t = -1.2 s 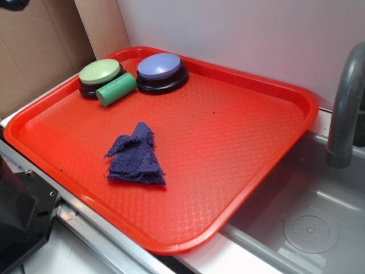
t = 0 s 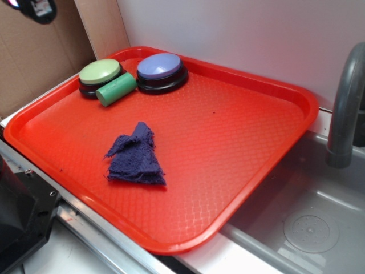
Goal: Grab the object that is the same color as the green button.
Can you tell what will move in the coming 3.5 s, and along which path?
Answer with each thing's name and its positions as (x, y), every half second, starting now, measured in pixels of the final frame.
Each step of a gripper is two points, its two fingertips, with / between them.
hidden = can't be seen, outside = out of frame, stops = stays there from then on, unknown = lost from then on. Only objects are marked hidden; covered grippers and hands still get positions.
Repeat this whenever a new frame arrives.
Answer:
green cylinder block: (116, 89) (116, 89) (116, 89) (116, 89) (116, 89) (116, 90) (114, 83) (103, 52)
robot's right gripper: (28, 12)/(50, 23) (61, 43)/(85, 54) (77, 77)/(107, 85) (85, 89)/(116, 96) (93, 98)/(124, 103) (101, 101)/(123, 106) (98, 94)/(121, 99) (82, 64)/(105, 69)

